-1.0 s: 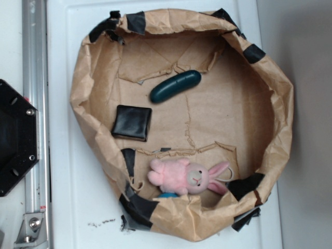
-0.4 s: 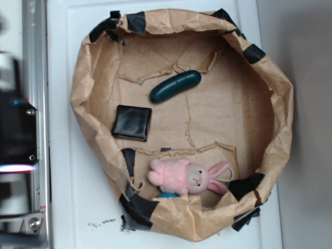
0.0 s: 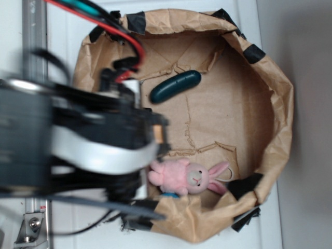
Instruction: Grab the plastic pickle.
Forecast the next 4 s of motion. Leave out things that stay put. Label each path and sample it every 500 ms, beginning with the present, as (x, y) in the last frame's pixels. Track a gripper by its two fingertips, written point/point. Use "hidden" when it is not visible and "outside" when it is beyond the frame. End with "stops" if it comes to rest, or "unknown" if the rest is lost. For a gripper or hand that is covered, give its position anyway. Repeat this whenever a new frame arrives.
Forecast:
dark green plastic pickle: (175, 86) (175, 86) (177, 86) (180, 87) (191, 89) (191, 88) (191, 88) (192, 86) (193, 83)
black robot gripper: (134, 88)/(141, 189) (156, 59)/(158, 133) (160, 49)/(161, 105) (166, 50)/(165, 100) (179, 77)/(177, 89) (177, 87)/(175, 100) (175, 96)/(173, 110) (177, 82)/(173, 111) (179, 55)/(173, 106)

